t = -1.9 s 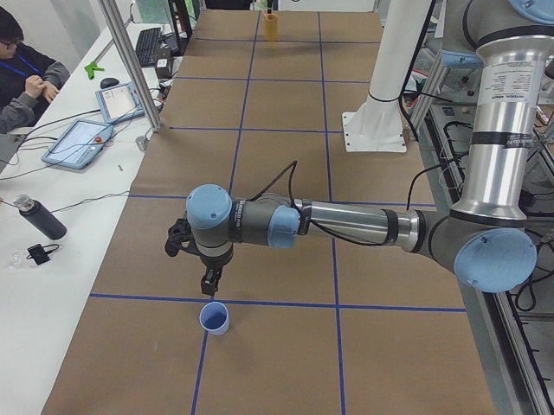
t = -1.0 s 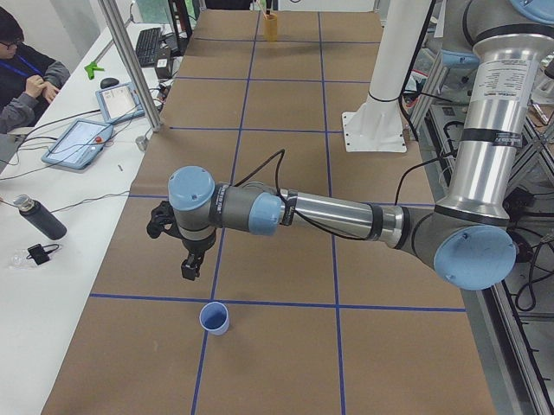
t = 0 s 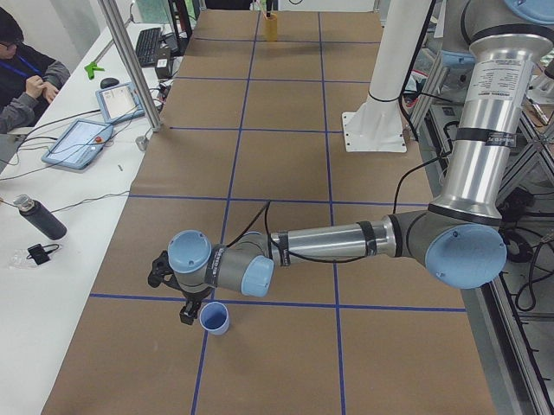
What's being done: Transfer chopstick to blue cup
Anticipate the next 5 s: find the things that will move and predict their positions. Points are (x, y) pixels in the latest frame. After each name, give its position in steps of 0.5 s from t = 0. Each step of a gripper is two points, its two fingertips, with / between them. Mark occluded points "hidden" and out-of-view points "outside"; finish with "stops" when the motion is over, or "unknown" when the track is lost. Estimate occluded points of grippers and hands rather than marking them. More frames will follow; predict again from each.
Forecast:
blue cup: (215, 318) (215, 318) (216, 318) (216, 317) (216, 317) (219, 307) (224, 271) (229, 217) (234, 163) (249, 137) (267, 119)
robot's left gripper: (194, 317)/(207, 287) (200, 322)/(213, 294) (206, 320)/(217, 292) (212, 312)/(221, 285) (220, 311)/(227, 291) (223, 301)/(224, 299) (223, 266)/(224, 264) (219, 191)/(219, 190) (245, 133)/(245, 132) (263, 116)/(263, 115) (270, 112)/(270, 111)

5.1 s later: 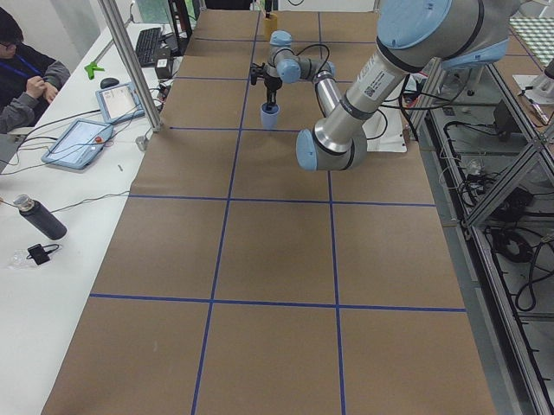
pink chopstick: (269, 22) (269, 22) (269, 22) (269, 22) (269, 22) (269, 21) (268, 17) (267, 15) stops
robot's left gripper: (271, 112)/(271, 112) (275, 115)/(275, 113) (273, 107)/(273, 97) (247, 118)/(251, 103) (189, 176)/(203, 158) (159, 249)/(181, 225) (164, 263)/(185, 238) stops
robot's right gripper: (267, 21)/(266, 13) (267, 21)/(266, 14) (267, 21)/(266, 14) (266, 21)/(266, 13) (266, 17)/(266, 10) (267, 9)/(269, 1) (259, 8)/(265, 1) (255, 13)/(260, 6) (257, 12)/(258, 11) (257, 6)/(257, 6) outside

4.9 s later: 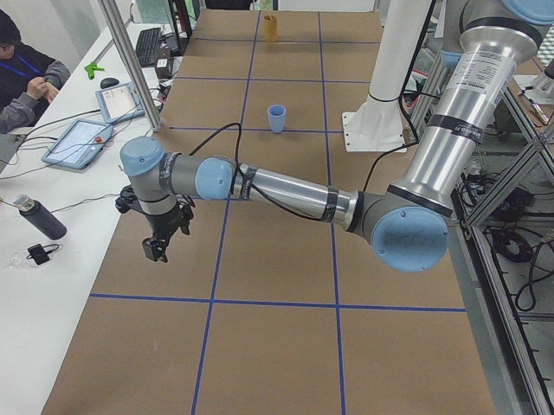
pink chopstick: (266, 12) (265, 9) (264, 5) (263, 7) (262, 41) (261, 75) (265, 87) (269, 98) (271, 103) stops
robot's left gripper: (164, 261)/(185, 236) (169, 267)/(189, 241) (183, 281)/(198, 254) (199, 285)/(211, 256) (206, 286)/(216, 256) (207, 288)/(217, 258) (207, 288)/(217, 259) (207, 289)/(217, 259) (207, 289)/(217, 259) (207, 290)/(217, 260) (215, 288)/(224, 258)
robot's right gripper: outside outside outside (236, 6)/(237, 6) (241, 36)/(242, 36) (250, 58)/(252, 58) (260, 73)/(261, 73) (263, 82)/(265, 81) (260, 84)/(268, 79) (247, 69)/(257, 60) (232, 41)/(237, 32)

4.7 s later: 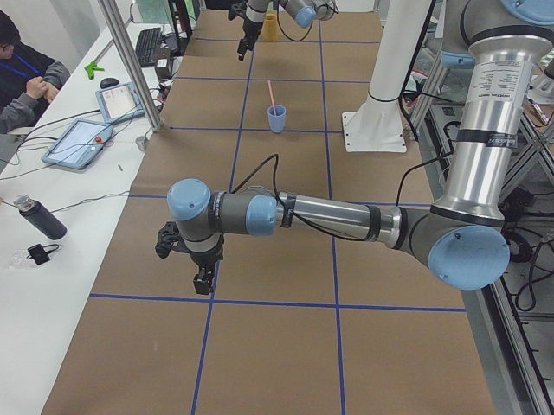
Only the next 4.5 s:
robot's left gripper: (209, 291)/(219, 261) (216, 285)/(225, 255) (218, 280)/(228, 250) (230, 285)/(239, 255) stops
robot's right gripper: (240, 62)/(249, 53) (233, 31)/(236, 22) (254, 14)/(253, 6) (272, 14)/(271, 6) stops

